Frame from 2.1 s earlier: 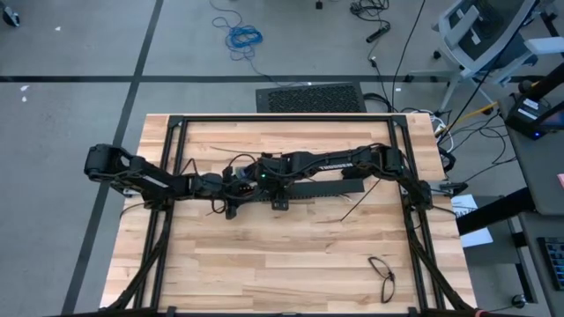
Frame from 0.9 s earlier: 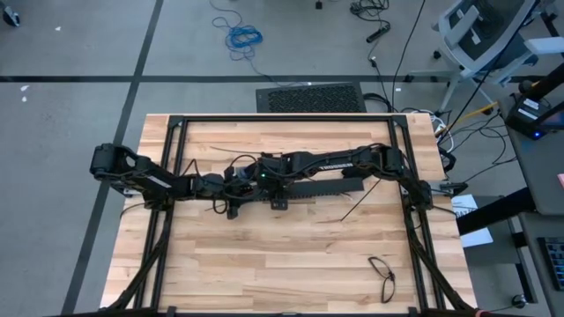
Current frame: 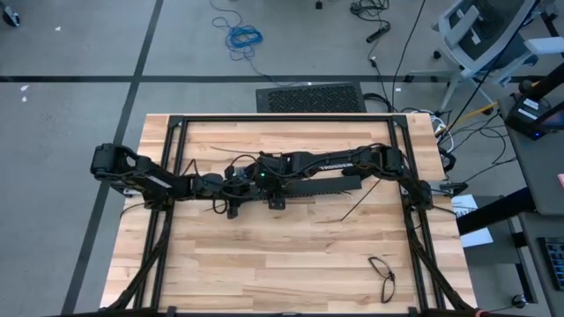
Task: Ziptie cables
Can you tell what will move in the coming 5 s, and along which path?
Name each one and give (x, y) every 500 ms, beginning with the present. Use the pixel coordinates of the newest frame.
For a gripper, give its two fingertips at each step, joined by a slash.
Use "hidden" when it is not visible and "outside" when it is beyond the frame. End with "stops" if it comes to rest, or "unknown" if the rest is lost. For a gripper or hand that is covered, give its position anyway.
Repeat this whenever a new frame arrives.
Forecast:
robot's left gripper: (253, 187)/(254, 199) (253, 186)/(254, 198) (252, 184)/(253, 199) (252, 179)/(253, 200) (253, 184)/(254, 206) (250, 186)/(251, 206) (243, 185)/(243, 206) (245, 179)/(246, 200) (244, 182)/(245, 202) (246, 180)/(246, 200) (248, 186)/(247, 205)

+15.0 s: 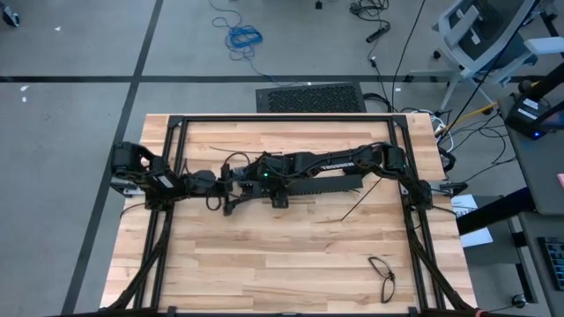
robot's left gripper: (249, 181)/(250, 201) (248, 180)/(250, 197) (248, 182)/(250, 196) (248, 183)/(250, 196) (249, 183)/(250, 195) (250, 184)/(251, 198) (247, 171)/(251, 191) (245, 176)/(248, 196) (248, 187)/(247, 208) (241, 190)/(241, 210) (245, 182)/(247, 203)

